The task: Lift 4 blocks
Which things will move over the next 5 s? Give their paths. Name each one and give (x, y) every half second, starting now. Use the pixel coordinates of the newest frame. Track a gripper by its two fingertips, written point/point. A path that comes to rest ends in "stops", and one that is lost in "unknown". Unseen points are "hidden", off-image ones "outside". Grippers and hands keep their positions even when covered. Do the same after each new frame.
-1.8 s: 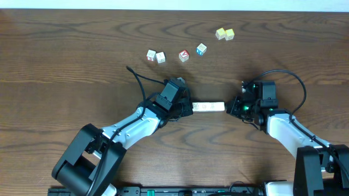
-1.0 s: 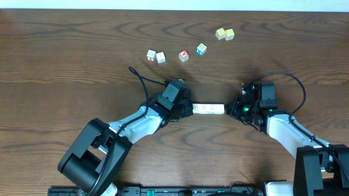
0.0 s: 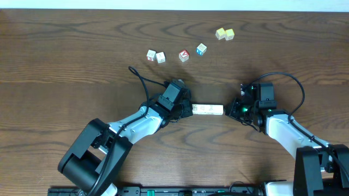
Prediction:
robot's left gripper: (189, 108)/(190, 108) (189, 108)/(190, 108) (188, 110)/(189, 110) (187, 112)/(188, 112) (187, 112)/(188, 112) (176, 113)/(177, 113) (141, 112)/(160, 106) (133, 111)/(152, 104) stops
robot's right gripper: (223, 108)/(223, 108) (224, 108)/(224, 109) (223, 111)/(225, 112) (223, 115)/(228, 117) (227, 116)/(234, 119) (230, 110)/(250, 120) (235, 117)/(262, 126) (235, 136)/(263, 142) (236, 135)/(263, 144) (237, 121)/(263, 127) (244, 117)/(271, 113)

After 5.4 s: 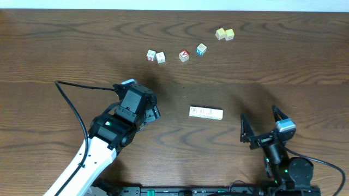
robot's left gripper: (132, 111)/(152, 103) (132, 111)/(152, 103) (132, 111)/(152, 103) (132, 111)/(152, 103) (127, 116)/(148, 110) (114, 105)/(138, 107) (110, 112)/(133, 116) (91, 117)/(114, 116) (86, 112)/(109, 110) (84, 107)/(108, 106) (89, 112)/(111, 111)
robot's right gripper: (242, 114)/(271, 106) (248, 112)/(277, 110) (251, 111)/(280, 111) stops

